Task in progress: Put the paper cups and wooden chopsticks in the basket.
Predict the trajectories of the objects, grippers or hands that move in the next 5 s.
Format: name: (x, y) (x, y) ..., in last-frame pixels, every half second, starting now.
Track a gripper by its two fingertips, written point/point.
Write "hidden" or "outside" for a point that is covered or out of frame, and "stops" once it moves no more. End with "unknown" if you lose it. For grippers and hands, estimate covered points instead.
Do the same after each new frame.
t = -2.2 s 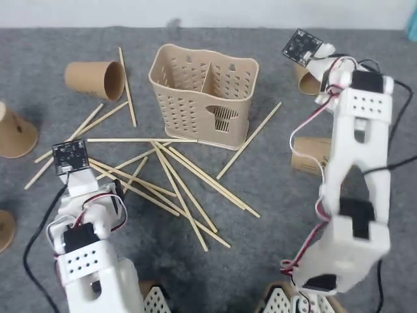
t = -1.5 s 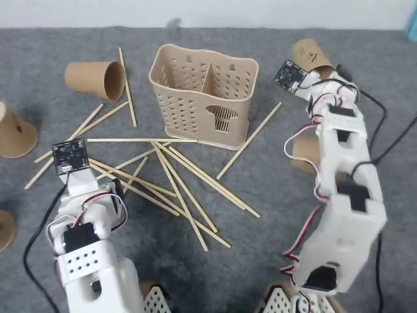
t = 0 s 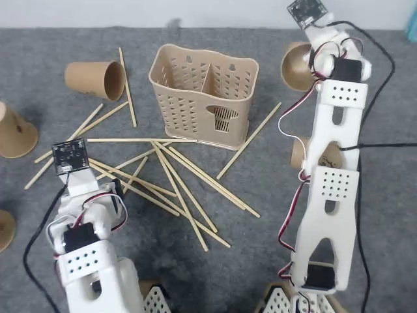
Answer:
brown paper cup: (302, 66) (313, 93) (320, 112) (276, 75) (238, 74) (234, 76) (242, 72) (232, 64) stops
right gripper: (314, 65)/(322, 60) (328, 87)/(336, 85) (335, 104)/(343, 102) (296, 77)/(306, 76) (258, 75)/(268, 72) (253, 74)/(262, 72) (258, 70)/(269, 67) (256, 75)/(276, 68) (279, 77)/(298, 74) (267, 74)/(284, 73) (253, 72)/(270, 72)

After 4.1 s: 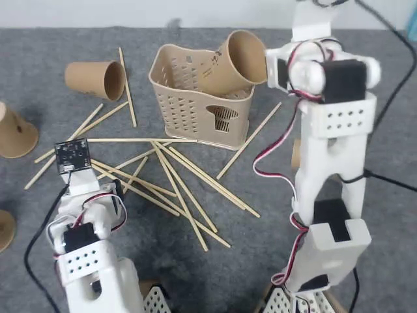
brown paper cup: (232, 64) (232, 64) (230, 64) (229, 62) (229, 68) (225, 87) stops
brown paper cup: (321, 158) (321, 158) (321, 158) (321, 158) (321, 158) (321, 158) (321, 158) (321, 158) (319, 158) (310, 154) (291, 142)
right gripper: (284, 77)/(302, 76) (263, 73)/(279, 72) (253, 71)/(268, 71) (251, 67)/(261, 67) (253, 66)/(263, 66) (266, 75)/(283, 74) (306, 99)/(324, 101) (331, 132)/(347, 136) (348, 159)/(363, 164) (334, 156)/(345, 160) (302, 140)/(311, 141)

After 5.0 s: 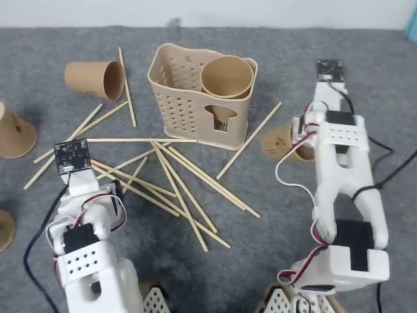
brown paper cup: (291, 142) (285, 138) (280, 134) (277, 132) (277, 132) (277, 132) (283, 128) (308, 96) (282, 44) (237, 55) (233, 66)
right gripper: (302, 140)/(311, 141) (299, 136)/(308, 136) (296, 133)/(305, 132) (298, 135)/(311, 135) (300, 140)/(317, 142) (291, 136)/(306, 137) (299, 131)/(308, 132) (325, 100)/(334, 103) (305, 59)/(314, 61) (259, 65)/(269, 65) (250, 73)/(263, 72)

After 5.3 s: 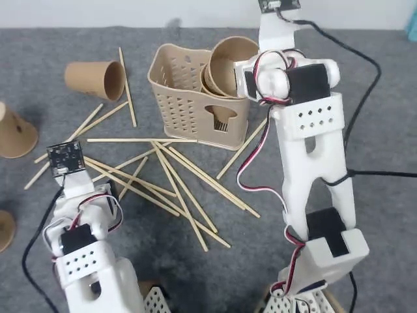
brown paper cup: (233, 69) (231, 70) (229, 71) (227, 72) (226, 78) (225, 82) stops
left gripper: (95, 192)/(102, 190) (95, 192)/(102, 190) (95, 192)/(102, 190) (95, 192)/(102, 190) (95, 192)/(102, 190) (95, 192)/(102, 190) (95, 192)/(102, 190) (95, 192)/(102, 190) (95, 192)/(102, 190) (48, 202)/(53, 197) (5, 210)/(9, 203)
right gripper: (244, 80)/(262, 77) (241, 90)/(257, 87) (238, 101)/(252, 98) (236, 112)/(248, 108) (232, 93)/(243, 91) (228, 81)/(238, 79) (242, 85)/(252, 84) (267, 96)/(278, 95) (293, 135)/(303, 135) (302, 176)/(310, 176) (302, 188)/(310, 188)

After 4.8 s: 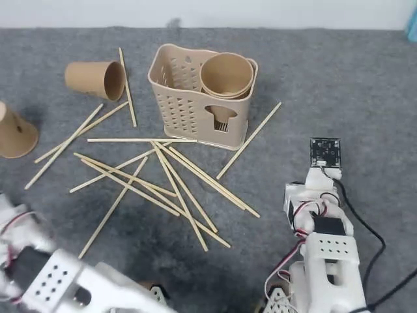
brown paper cup: hidden (3, 230) (3, 230) hidden hidden (26, 237) (27, 231) (26, 232) hidden (13, 297) (3, 305)
left gripper: (5, 210)/(9, 203) outside outside outside (38, 212)/(64, 201) (60, 183)/(85, 175) (3, 245)/(12, 228) (0, 220)/(7, 201) (12, 240)/(26, 220) outside outside

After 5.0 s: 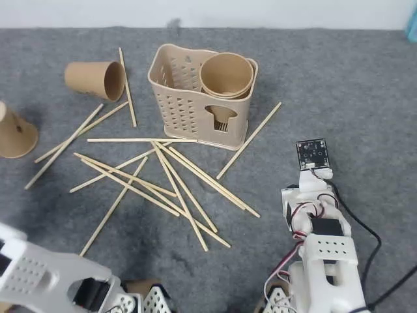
brown paper cup: (3, 305) hidden hidden hidden hidden hidden hidden (11, 179) stops
left gripper: outside outside outside outside outside outside (3, 205)/(9, 194) (1, 204)/(6, 192) (0, 187)/(3, 169) (1, 159)/(12, 142) (5, 150)/(23, 138)

